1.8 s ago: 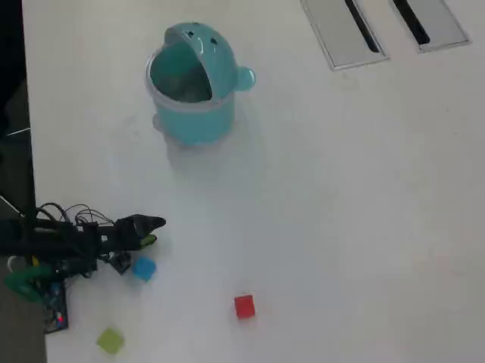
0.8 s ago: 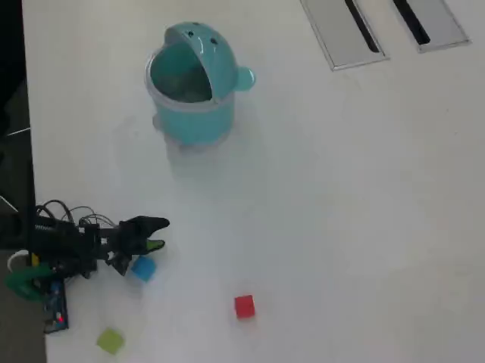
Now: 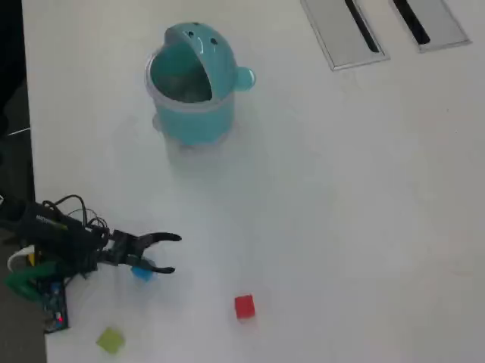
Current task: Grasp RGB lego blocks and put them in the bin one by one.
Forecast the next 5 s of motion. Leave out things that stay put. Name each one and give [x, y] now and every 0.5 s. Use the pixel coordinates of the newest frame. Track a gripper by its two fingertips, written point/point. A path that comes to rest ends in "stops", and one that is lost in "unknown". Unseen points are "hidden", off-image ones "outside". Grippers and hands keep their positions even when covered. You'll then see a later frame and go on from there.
red block: [244, 306] [244, 306] [244, 306] [244, 306] [244, 306] [244, 306] [244, 306] [245, 306] [249, 306] [250, 306] [240, 291]
gripper: [182, 246]/[178, 262] [182, 245]/[177, 262] [179, 255]/[172, 272] [177, 256]/[170, 273] [197, 273]/[189, 290] [216, 277]/[209, 294] [238, 298]/[231, 315] [237, 296]/[232, 312] [251, 298]/[246, 314] [255, 308]/[252, 317] [252, 306]/[249, 315]

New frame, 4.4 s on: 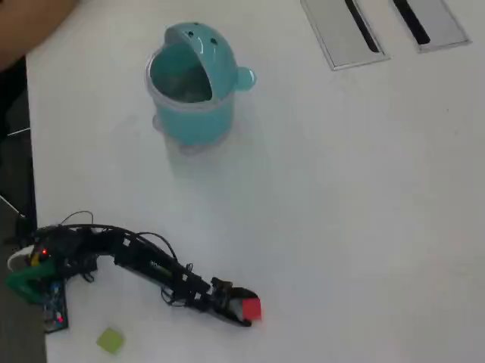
red block: [252, 309] [242, 294] [232, 280] [215, 260] [205, 239] [194, 215] [182, 187] [168, 154] [158, 113] [158, 75] [162, 67]
gripper: [256, 305]/[252, 317] [256, 309]/[253, 318] [239, 278]/[236, 287] [221, 254]/[219, 264] [214, 235]/[213, 245] [203, 211]/[203, 221] [189, 184]/[192, 193] [173, 148]/[179, 156] [159, 110]/[166, 114] [159, 74]/[167, 76] [166, 63]/[174, 65]

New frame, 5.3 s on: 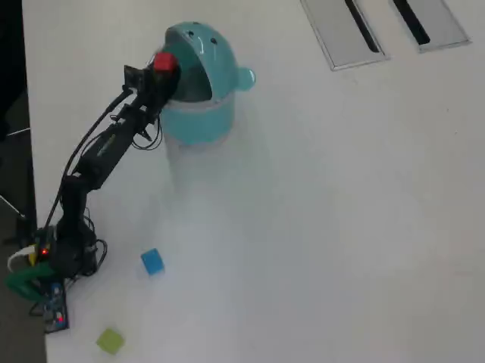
red block: [164, 63] [202, 94] [208, 95] stops
gripper: [166, 63]/[174, 65] [169, 63]/[183, 68] [168, 71]/[181, 77] [182, 104]/[191, 115] [198, 158]/[201, 173] [190, 198]/[189, 215] [190, 235]/[185, 254] [177, 275]/[167, 292] [161, 297]/[149, 312] [139, 324]/[124, 337] [120, 334]/[105, 347]

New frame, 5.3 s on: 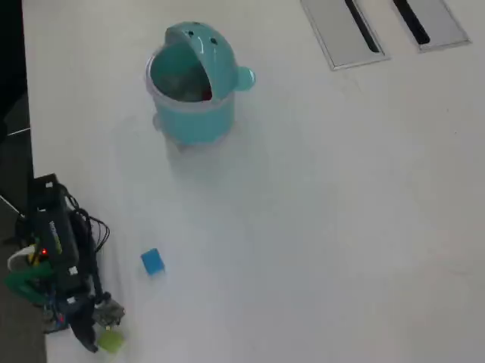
green block: [111, 341] [111, 341] [111, 343] [127, 329] [154, 304] [177, 267] [187, 224] [182, 187] [164, 135] [147, 89] hidden
gripper: [115, 330]/[101, 345] [116, 336]/[102, 351] [111, 340]/[103, 348] [129, 326]/[123, 335] [157, 306]/[151, 315] [176, 269]/[173, 278] [191, 220]/[190, 228] [185, 186]/[187, 193] [152, 127]/[159, 131] [147, 85]/[154, 87] [160, 65]/[167, 67]

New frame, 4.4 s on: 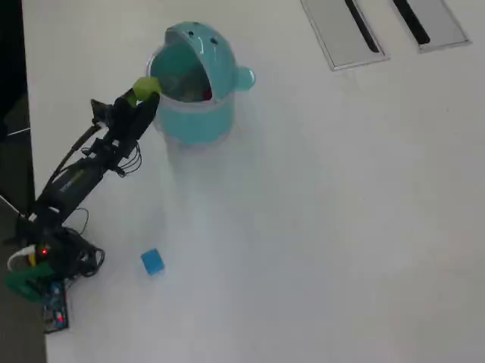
gripper: [145, 87]/[152, 90] [157, 70]/[165, 71] [166, 70]/[177, 73] [148, 80]/[160, 82] [144, 121]/[156, 125] [137, 161]/[149, 167] [133, 198]/[143, 207] [129, 219]/[138, 229] [139, 236]/[148, 248] [142, 248]/[150, 260] [141, 251]/[149, 264]

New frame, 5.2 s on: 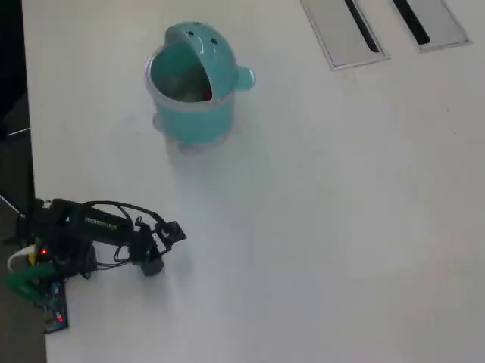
blue block: hidden hidden [175, 205] [153, 130] [148, 71] [177, 70] hidden hidden hidden hidden hidden
gripper: [143, 253]/[151, 266] [159, 257]/[164, 264] [177, 211]/[181, 217] [151, 130]/[158, 136] [147, 65]/[156, 70] [179, 62]/[187, 67] [182, 66]/[195, 73] [182, 96]/[193, 105] [185, 124]/[195, 139] [185, 143]/[193, 159] [186, 157]/[192, 171]

